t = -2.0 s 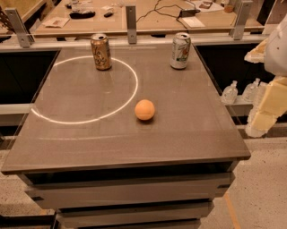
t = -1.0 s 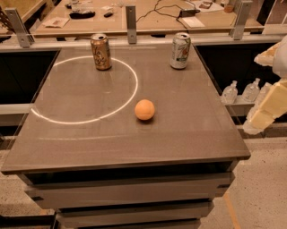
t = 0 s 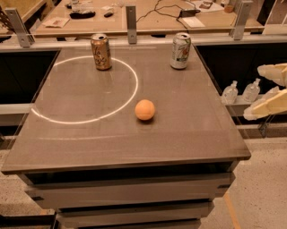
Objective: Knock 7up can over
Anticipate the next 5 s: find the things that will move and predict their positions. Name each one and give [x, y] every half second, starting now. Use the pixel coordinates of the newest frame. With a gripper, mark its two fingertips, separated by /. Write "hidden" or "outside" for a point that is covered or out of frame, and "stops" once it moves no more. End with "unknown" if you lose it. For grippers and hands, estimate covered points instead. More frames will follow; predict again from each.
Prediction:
robot gripper: [246, 115]/[259, 70] [228, 106]/[244, 71] [220, 102]/[235, 72] [208, 93]/[226, 69] [202, 88]/[221, 66] [198, 83]/[218, 63] [194, 76]/[214, 57] [191, 68]/[211, 50] [186, 62]/[206, 45] [178, 59]/[197, 43] [170, 56]/[188, 42]

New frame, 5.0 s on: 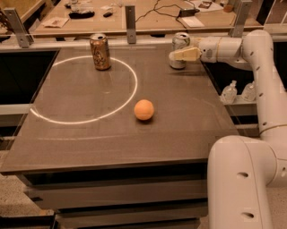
white and green 7up can: [179, 51] [180, 52] [180, 53] [188, 48] [197, 43] [204, 36] [210, 26] [205, 37] [197, 47] [188, 56] [177, 68]
robot gripper: [170, 56]/[188, 42] [170, 55]/[185, 43] [170, 53]/[181, 44] [179, 48]/[188, 38] [187, 43]/[196, 33] [194, 37]/[202, 26] [199, 29]/[208, 16] [194, 44]/[201, 28] [187, 58]/[190, 35] [182, 70]/[179, 42] [172, 82]/[165, 59]

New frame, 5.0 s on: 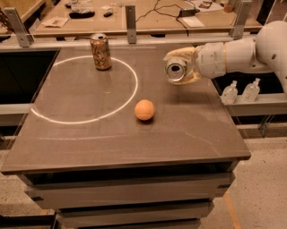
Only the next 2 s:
white and green 7up can: [177, 68] [171, 70] [170, 69] [170, 70] [170, 72]
robot gripper: [172, 82]/[165, 59] [173, 83]/[159, 65] [175, 82]/[159, 68] [176, 83]/[158, 70] [177, 85]/[158, 72]

